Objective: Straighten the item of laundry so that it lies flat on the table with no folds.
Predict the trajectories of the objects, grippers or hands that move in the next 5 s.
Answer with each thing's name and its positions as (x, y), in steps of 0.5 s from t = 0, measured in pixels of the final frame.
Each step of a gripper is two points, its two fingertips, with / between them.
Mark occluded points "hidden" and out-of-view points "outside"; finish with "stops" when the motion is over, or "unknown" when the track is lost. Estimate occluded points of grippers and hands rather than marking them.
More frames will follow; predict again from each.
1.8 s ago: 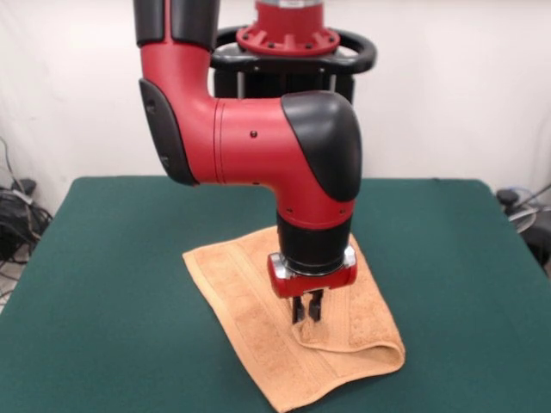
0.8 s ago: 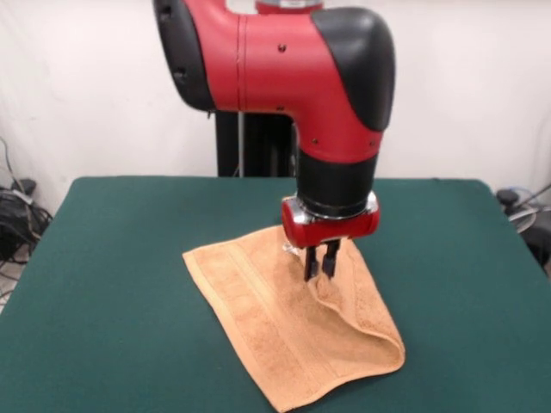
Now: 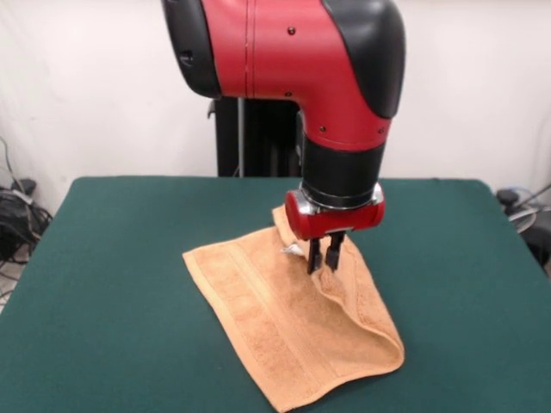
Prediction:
orange towel: (297, 305) (297, 305) (304, 301) (308, 299) (307, 299) (312, 301) (327, 306) (337, 308) (346, 324) stops
gripper: (327, 272)/(327, 272) (327, 264)/(327, 264) (379, 253)/(379, 253) (398, 252)/(398, 252) (375, 249)/(375, 249) (398, 258)/(398, 258) (449, 264)/(449, 264) (469, 265)/(469, 265) (482, 268)/(451, 268) (482, 268)/(450, 268) (435, 255)/(401, 253)

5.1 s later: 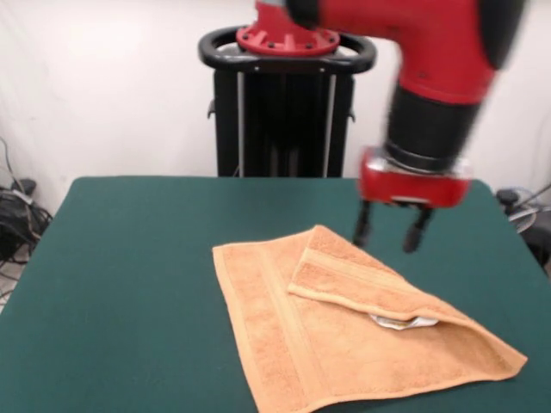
gripper: (401, 249)/(367, 247) (312, 235)/(278, 230) (312, 241)/(279, 239) (337, 244)/(304, 244) (346, 245)/(315, 247) (346, 248)/(316, 250) (339, 244)/(310, 247) (339, 238)/(310, 241) (334, 239)/(306, 241) (323, 244)/(296, 247) (320, 245)/(293, 248)

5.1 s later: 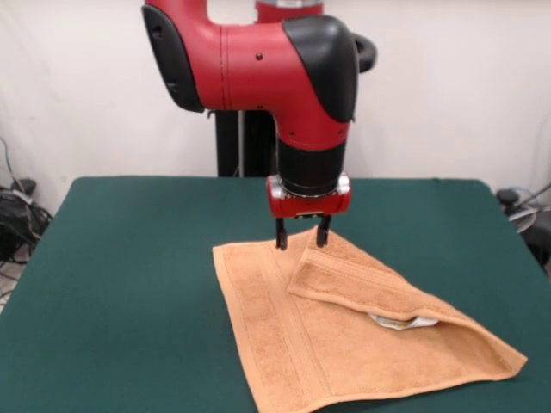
gripper: (320, 245)/(293, 249) (320, 245)/(293, 248) (315, 255)/(288, 258) (311, 270)/(286, 274) (311, 272)/(285, 277) (302, 274)/(300, 275) (301, 275)/(301, 275) (301, 274)/(301, 274) (297, 270)/(297, 270) (290, 264)/(290, 264) (291, 263)/(285, 263)

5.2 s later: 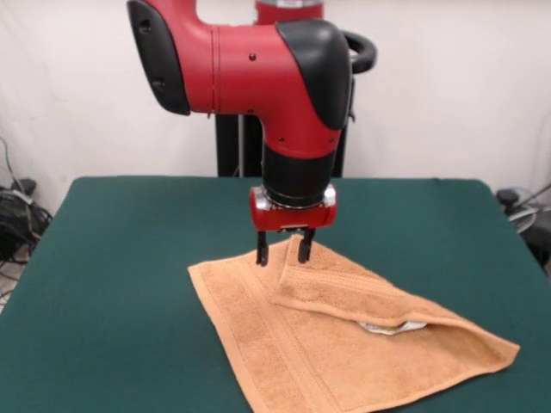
gripper: (301, 261)/(274, 265) (301, 262)/(273, 265) (301, 262)/(273, 265) (308, 262)/(280, 265) (312, 262)/(285, 265) (308, 264)/(280, 267) (305, 268)/(278, 272) (308, 270)/(281, 274) (308, 272)/(281, 276) (306, 283)/(279, 287) (309, 288)/(283, 292)

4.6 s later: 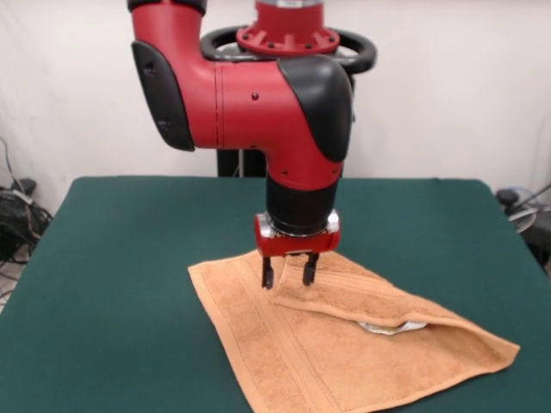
gripper: (306, 281)/(279, 285) (309, 288)/(282, 292) (310, 289)/(283, 293) (301, 292)/(301, 292) (301, 291)/(301, 291) (301, 268)/(301, 268) (301, 244)/(301, 244) (303, 241)/(303, 241) (324, 228)/(324, 228) (331, 227)/(331, 227) (328, 223)/(328, 223)

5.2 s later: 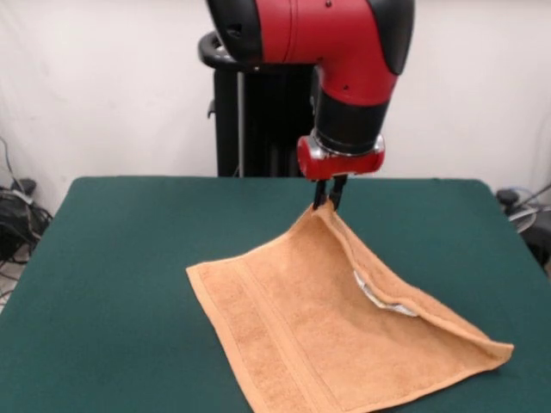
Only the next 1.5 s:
orange towel: (336, 316) (338, 310) (347, 303) (347, 310)
gripper: (330, 208)/(330, 208) (348, 189)/(348, 189) (359, 188)/(359, 188) (372, 187)/(349, 192)

